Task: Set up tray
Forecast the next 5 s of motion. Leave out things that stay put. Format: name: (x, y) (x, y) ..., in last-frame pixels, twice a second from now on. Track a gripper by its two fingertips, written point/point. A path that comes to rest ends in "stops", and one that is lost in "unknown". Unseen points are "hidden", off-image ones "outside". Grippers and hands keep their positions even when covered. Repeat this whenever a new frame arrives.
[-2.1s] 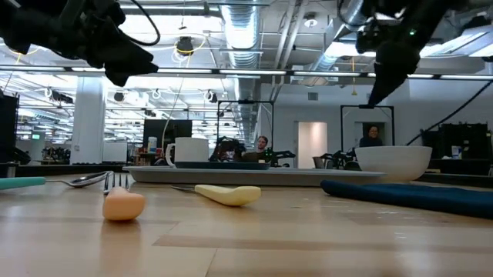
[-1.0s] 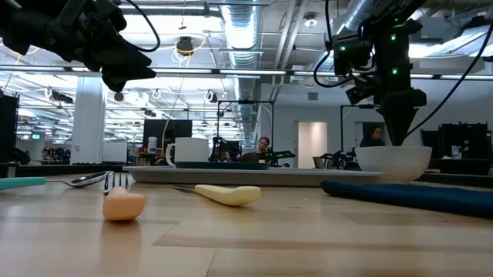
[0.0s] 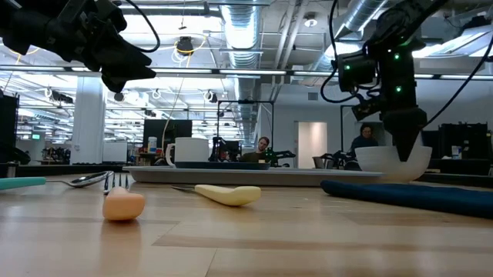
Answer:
white bowl: (394, 164) (401, 163) (387, 144) (368, 120) (330, 110) (278, 111) (246, 122) (232, 113) (226, 112) (225, 119) (230, 141)
robot's left gripper: (156, 72)/(151, 62) (155, 72)/(151, 62) (154, 75)/(150, 65) (155, 74)/(151, 64) (156, 62)/(153, 53) (129, 55)/(125, 46) (127, 61)/(120, 51) (127, 59)/(121, 48) (127, 59)/(121, 49) (127, 62)/(121, 51) (127, 63)/(120, 53)
robot's right gripper: (403, 162)/(401, 159) (401, 161)/(401, 161) (412, 158)/(412, 158) (373, 115)/(373, 115) (306, 96)/(306, 96) (268, 98)/(268, 99) (253, 113)/(253, 113) (237, 105)/(237, 105) (232, 108)/(232, 108) (230, 108)/(230, 108) (239, 139)/(239, 139)

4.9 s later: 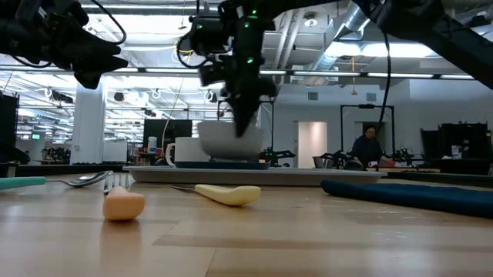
white bowl: (230, 141) (226, 143) (224, 144) (224, 144) (222, 145) (218, 149) stops
robot's right gripper: (235, 137)/(235, 137) (232, 139)/(232, 139) (231, 139)/(230, 139) (230, 139)/(230, 139) (230, 138)/(229, 138) (231, 138)/(229, 138) (233, 139)/(231, 138) (239, 123)/(237, 122) (272, 93)/(271, 95) (340, 90)/(336, 92) outside/(485, 129)

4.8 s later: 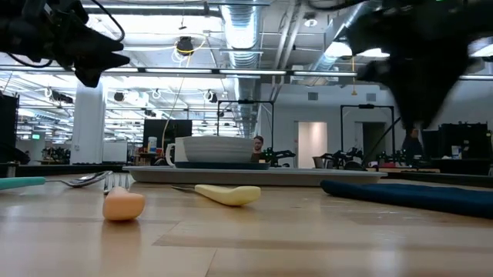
dark blue cloth napkin: (420, 197) (420, 197) (420, 197) (421, 194) (425, 180) (414, 157) (379, 124) (349, 102) (331, 103) (322, 126) (305, 148)
robot's left gripper: (129, 58)/(123, 48) (129, 59)/(123, 48) (127, 57)/(120, 46) (127, 56)/(120, 45) (126, 55)/(118, 44) (126, 56)/(118, 45) (125, 59)/(118, 48) (125, 60)/(117, 48) (124, 59)/(116, 47) (124, 61)/(115, 50) (120, 82)/(112, 70)
robot's right gripper: (430, 131)/(415, 132) outside outside outside outside outside (409, 2)/(408, 2) (357, 28)/(357, 28) (338, 66)/(338, 66) (314, 74)/(314, 74) (308, 140)/(308, 140)

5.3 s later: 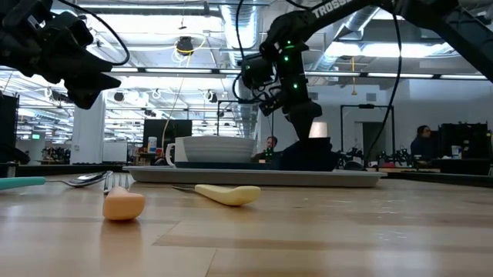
dark blue cloth napkin: (306, 157) (312, 160) (314, 163) (312, 164) (313, 166) (313, 167) stops
robot's left gripper: (119, 82)/(111, 70) (117, 82)/(109, 69) (117, 82)/(109, 69) (117, 82)/(109, 69) (117, 82)/(109, 69) (118, 82)/(109, 69) (117, 82)/(109, 69) (116, 81)/(107, 68) (116, 81)/(107, 67) (120, 85)/(114, 72) (127, 90)/(128, 77)
robot's right gripper: (303, 145)/(303, 145) (310, 152)/(310, 152) (310, 159)/(310, 159) (306, 161)/(306, 161) (304, 162)/(302, 160) (309, 162)/(306, 159) (316, 157)/(311, 156) (318, 161)/(315, 161) (327, 121)/(326, 127) (319, 80)/(327, 85) (296, 2)/(297, 25)

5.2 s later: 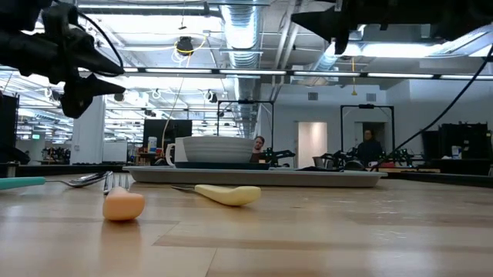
spoon with teal handle: (45, 182) (45, 182) (45, 182) (45, 182) (45, 182) (44, 182) (44, 182) (43, 182) (42, 182) (48, 164) (63, 121)
robot's left gripper: (124, 88)/(123, 73) (94, 110)/(94, 90) (75, 97)/(80, 74) (34, 137)/(45, 125) (4, 167)/(15, 168) outside outside outside outside outside (50, 95)/(53, 96)
robot's right gripper: outside/(289, 17) outside/(285, 21) (285, 8)/(288, 26) (296, 7)/(299, 21) (299, 6)/(301, 19) (299, 9)/(301, 22) (299, 9)/(301, 22) (299, 9)/(301, 22) (299, 10)/(302, 23) (299, 10)/(302, 23) outside/(293, 13)

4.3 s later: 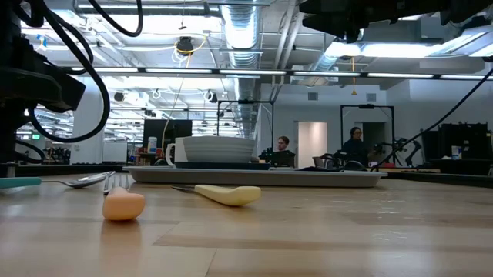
spoon with teal handle: (42, 182) (57, 138) (72, 95) (84, 85) (90, 83) (90, 84) (93, 85) (93, 85) (94, 85) (95, 83) (94, 76)
robot's left gripper: outside (23, 121)/(26, 122) (61, 91)/(62, 91) (65, 91)/(64, 92) (76, 89)/(75, 90) (77, 89)/(76, 90) (79, 91)/(78, 92) (80, 91)/(79, 93) (81, 91)/(79, 92) (83, 91)/(82, 92) (85, 91)/(84, 92)
robot's right gripper: (299, 10)/(302, 23) (299, 9)/(301, 22) (265, 7)/(262, 29) (218, 26)/(220, 55) (178, 52)/(183, 80) (174, 55)/(179, 79) (176, 68)/(177, 70) (180, 73)/(180, 73) (180, 71)/(181, 76) (178, 63)/(180, 75) (179, 70)/(180, 72)

